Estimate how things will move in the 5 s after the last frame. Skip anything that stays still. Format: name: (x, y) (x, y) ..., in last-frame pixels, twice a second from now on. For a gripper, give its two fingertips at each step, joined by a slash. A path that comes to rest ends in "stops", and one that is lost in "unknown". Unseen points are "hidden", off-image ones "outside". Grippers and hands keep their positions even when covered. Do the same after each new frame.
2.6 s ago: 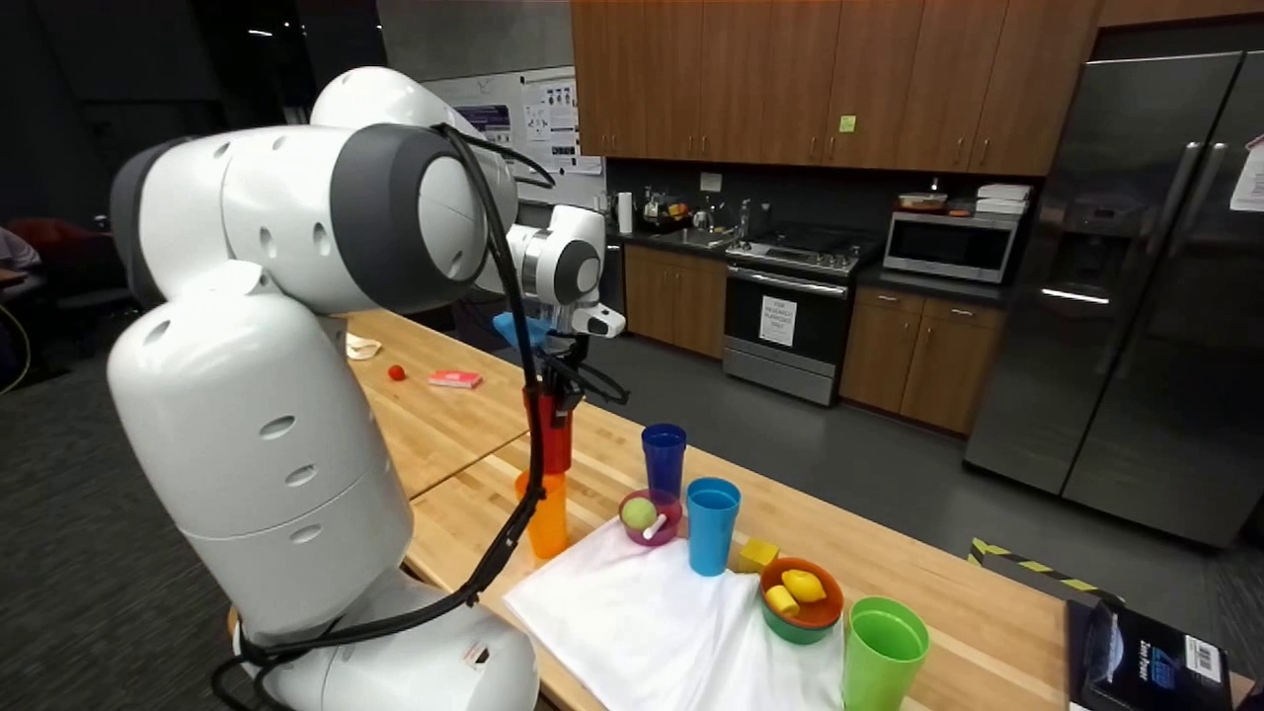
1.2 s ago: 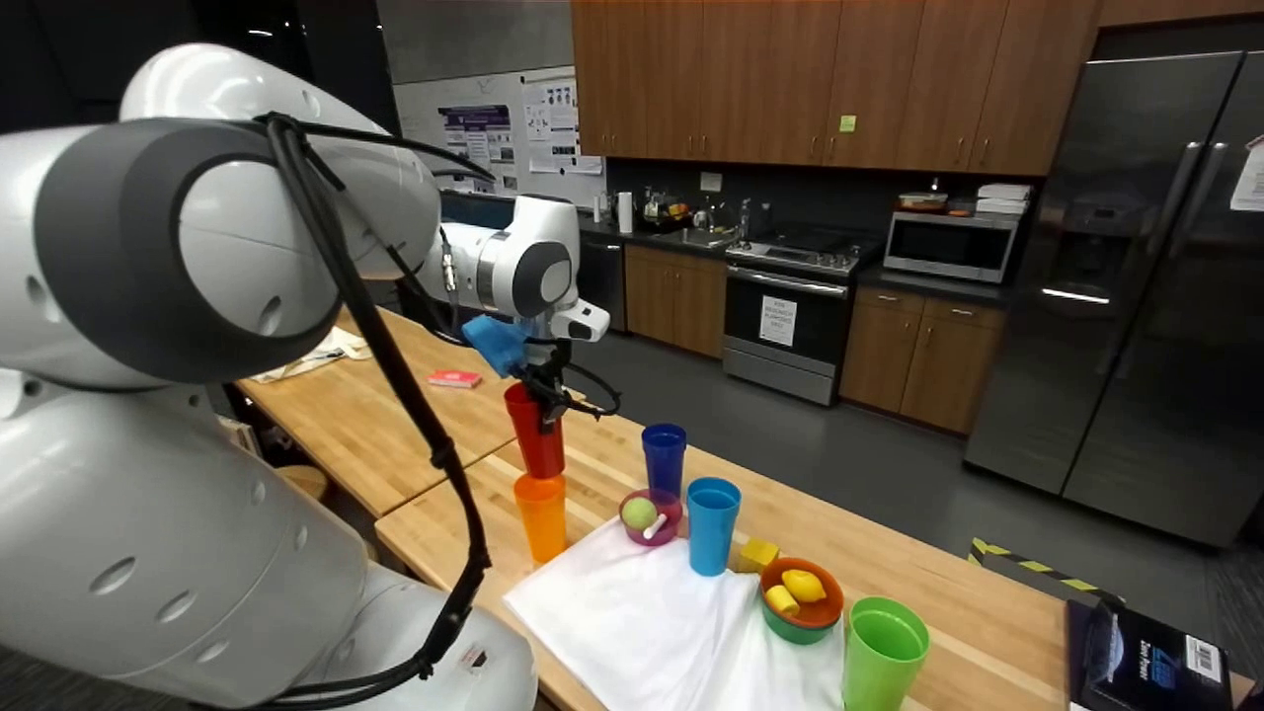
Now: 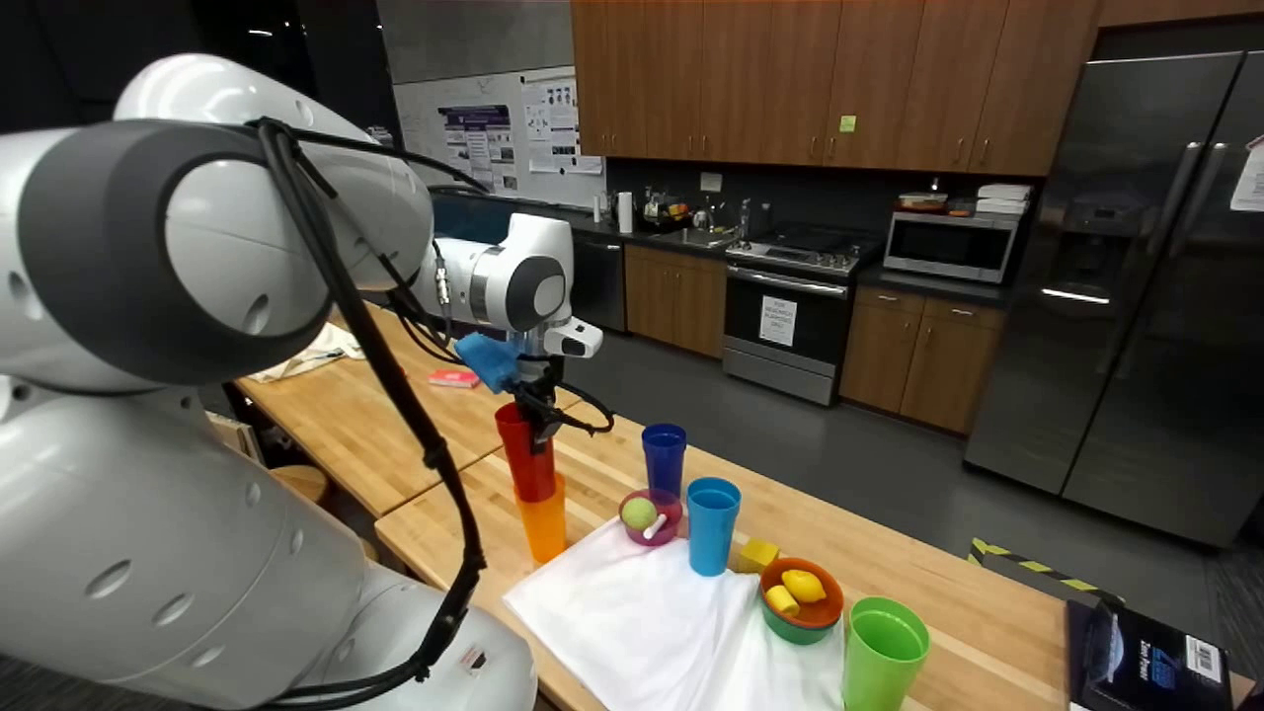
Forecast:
red cup: (527, 452) (528, 451) (529, 449) (530, 453) (532, 476) (535, 499) stops
gripper: (537, 454)/(536, 453) (534, 452)/(532, 450) (537, 450)/(535, 449) (539, 449)/(538, 448) (543, 448)/(542, 446) (548, 452)/(539, 443) (548, 452)/(539, 442) (559, 455)/(540, 433) (577, 443)/(557, 415) (577, 443)/(557, 415) (560, 447)/(530, 427)

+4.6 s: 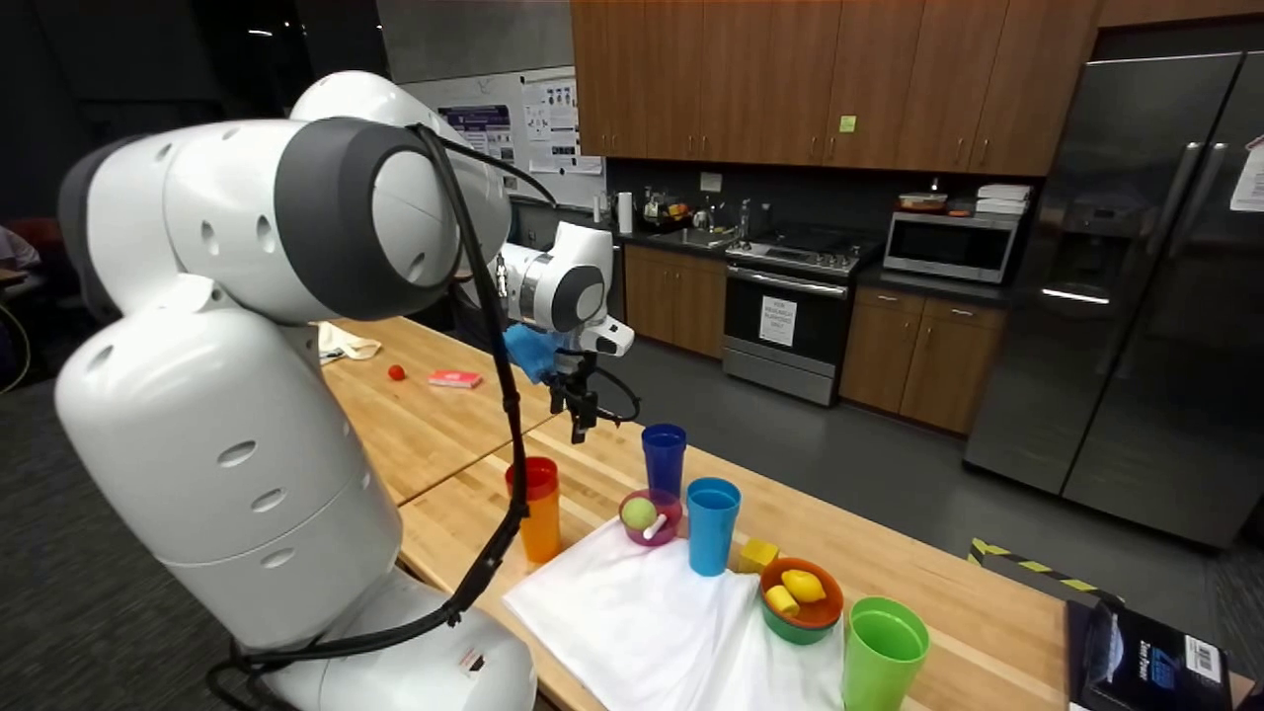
gripper: (577, 443)/(557, 415) (551, 447)/(519, 429) (548, 449)/(515, 431) (547, 449)/(514, 431) (547, 449)/(514, 431) (547, 449)/(514, 431) (557, 454)/(515, 445) (580, 425)/(528, 427) (577, 418)/(526, 421) (583, 415)/(532, 421) (618, 386)/(571, 401)

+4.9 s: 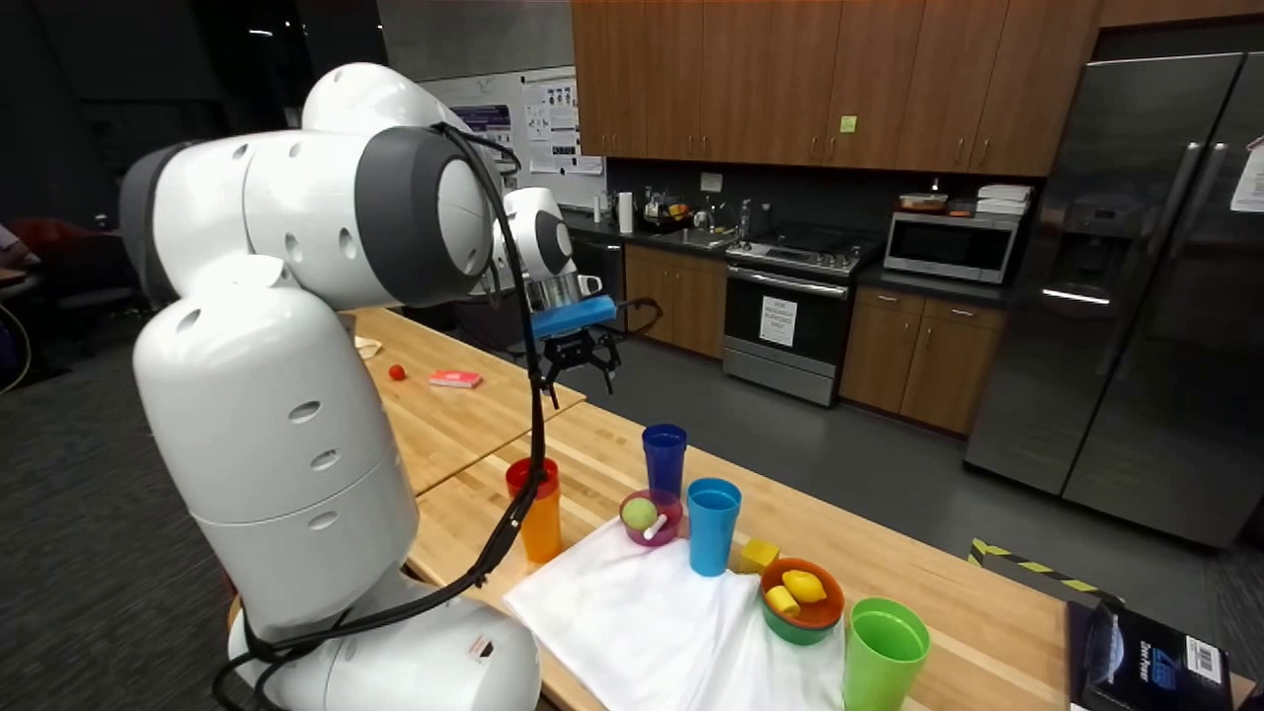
gripper: (609, 394)/(561, 408) (636, 377)/(592, 389) (648, 388)/(606, 396) (654, 399)/(613, 404) (657, 409)/(614, 411) (647, 435)/(602, 435) (649, 441)/(604, 442) (650, 445)/(606, 446) (649, 444)/(608, 447) (639, 446)/(622, 448) (634, 438)/(633, 438)

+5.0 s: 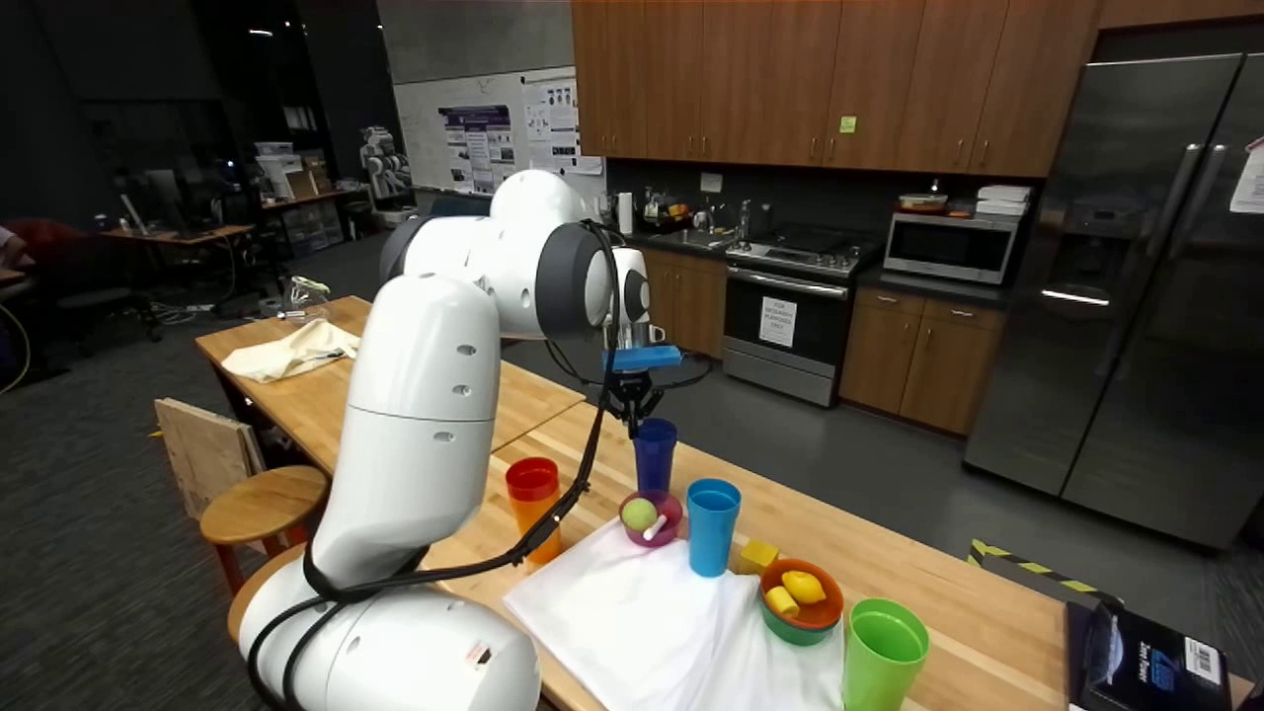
dark blue cup: (654, 458) (656, 427) (649, 407) (646, 412) (639, 408) (616, 363) (577, 354) (555, 383) (533, 413) (523, 415) (519, 423)
gripper: (634, 438)/(633, 438) (639, 407)/(637, 407) (622, 388)/(621, 388) (618, 390)/(617, 391) (615, 389)/(614, 389) (593, 341)/(591, 341) (558, 330)/(557, 330) (535, 358)/(534, 359) (516, 380)/(514, 381) (506, 382)/(505, 382) (505, 393)/(503, 393)

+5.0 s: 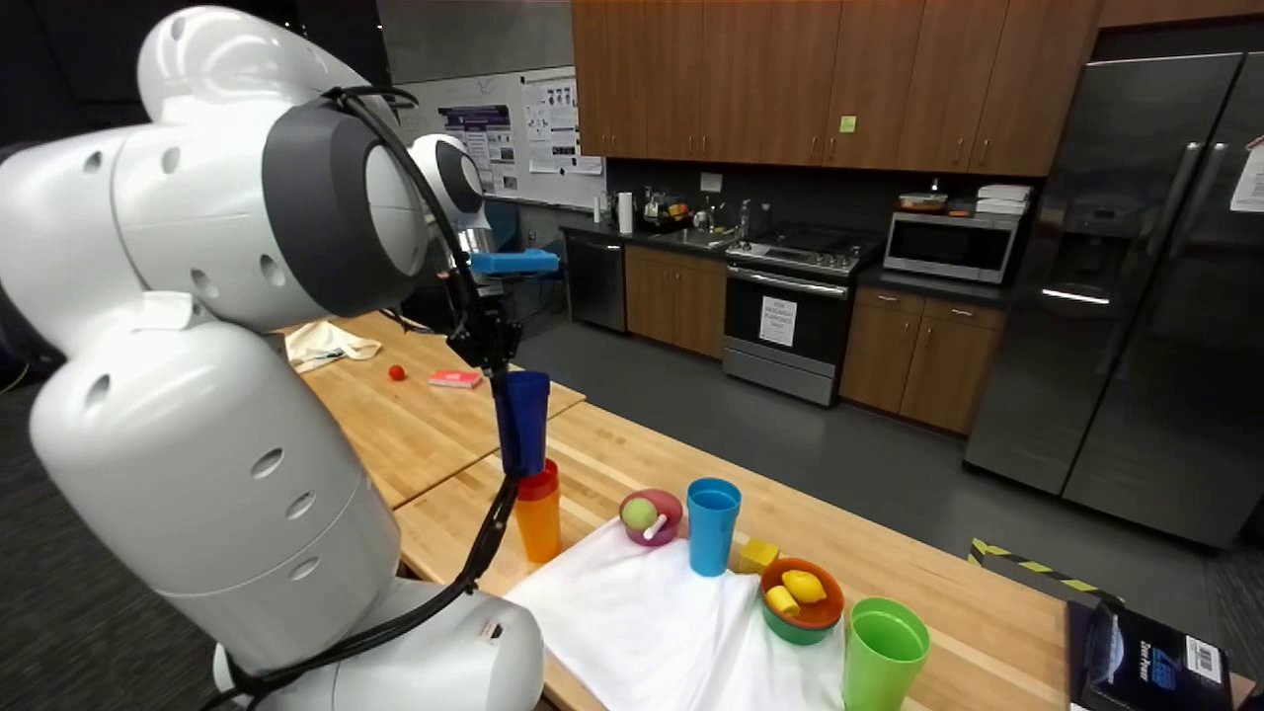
dark blue cup: (519, 423) (517, 431) (518, 431) (521, 423) (527, 415) (528, 405) (530, 401) (522, 415) (508, 435) (494, 443) (490, 444)
gripper: (505, 393)/(503, 393) (501, 405)/(500, 405) (503, 404)/(502, 405) (507, 399)/(506, 400) (513, 395)/(512, 396) (512, 384)/(511, 384) (513, 380)/(512, 381) (501, 391)/(500, 392) (486, 408)/(485, 409) (476, 413)/(474, 414) (472, 415)/(471, 416)

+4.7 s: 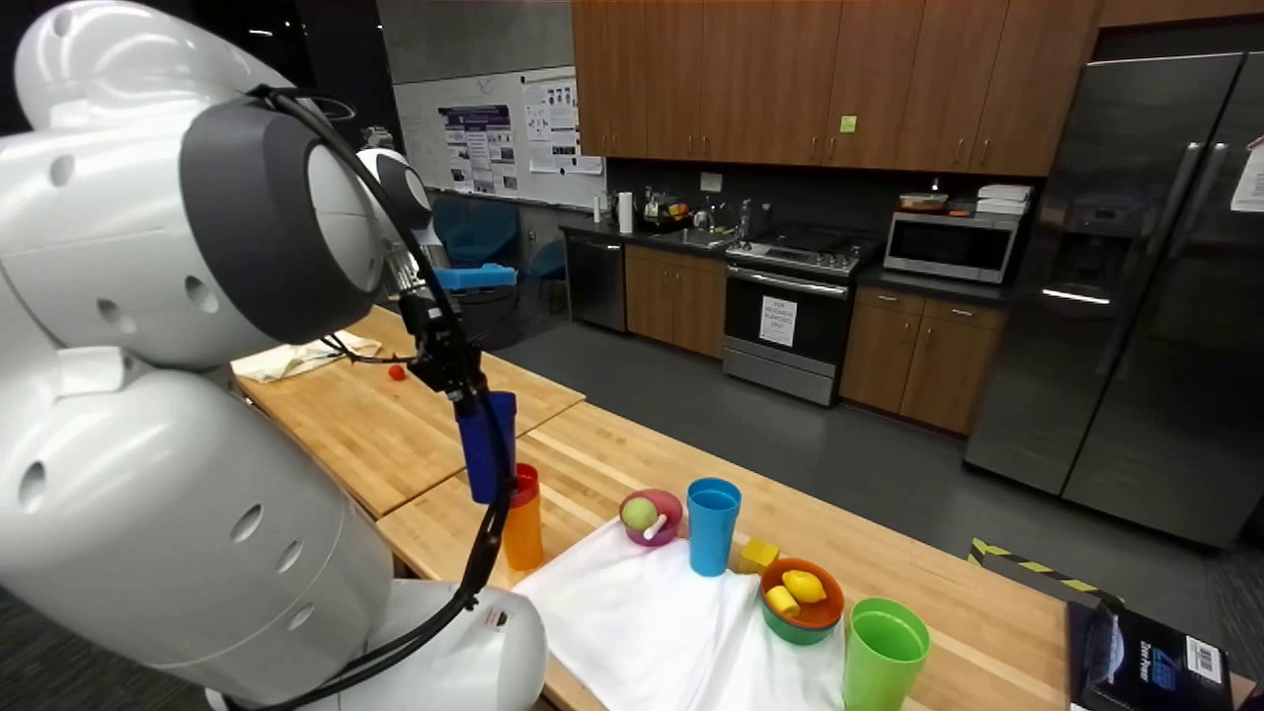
dark blue cup: (488, 446) (492, 442) (496, 438) (500, 434) (502, 433) (503, 433) (506, 434) (506, 445) (508, 476) (510, 502) (510, 502)
gripper: (472, 416)/(471, 417) (475, 413)/(474, 414) (483, 411)/(482, 412) (487, 410)/(486, 410) (489, 409)/(488, 410) (491, 410)/(490, 410) (494, 411)/(492, 411) (494, 411)/(493, 412) (495, 410)/(491, 413) (498, 409)/(487, 417) (508, 410)/(484, 423)

